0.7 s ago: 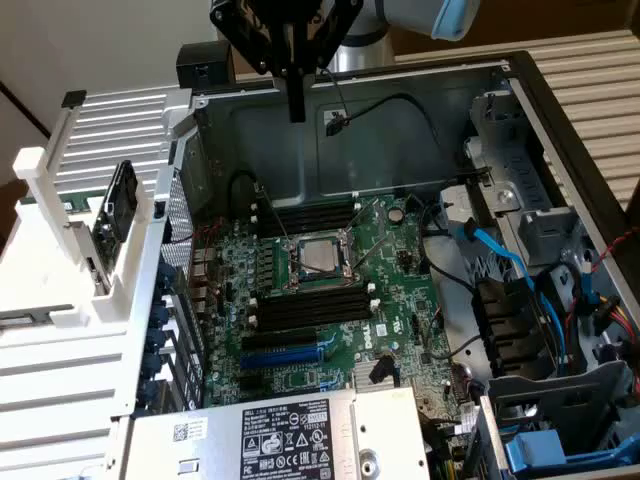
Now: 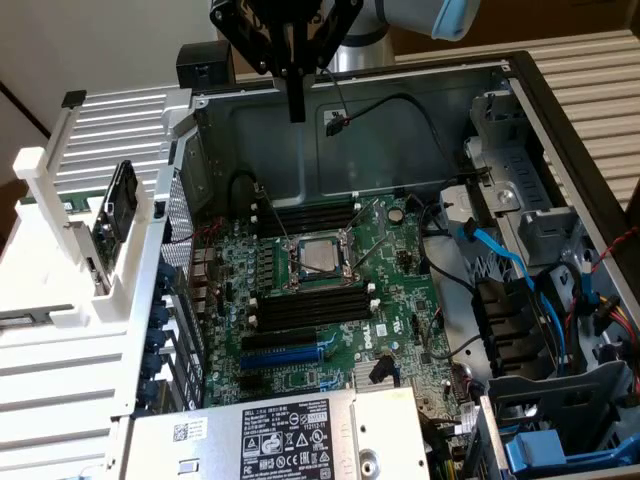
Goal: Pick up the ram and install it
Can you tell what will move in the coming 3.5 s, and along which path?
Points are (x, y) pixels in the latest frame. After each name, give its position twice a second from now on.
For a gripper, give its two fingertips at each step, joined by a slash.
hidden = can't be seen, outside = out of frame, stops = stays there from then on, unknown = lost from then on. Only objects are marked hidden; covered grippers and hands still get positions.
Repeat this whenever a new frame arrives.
black robot gripper: (294, 122)/(302, 121) (294, 122)/(302, 121) (293, 119)/(301, 118) (292, 114)/(300, 113) (281, 112)/(289, 111) (269, 111)/(276, 110) (254, 112)/(262, 111) (242, 112)/(250, 111)

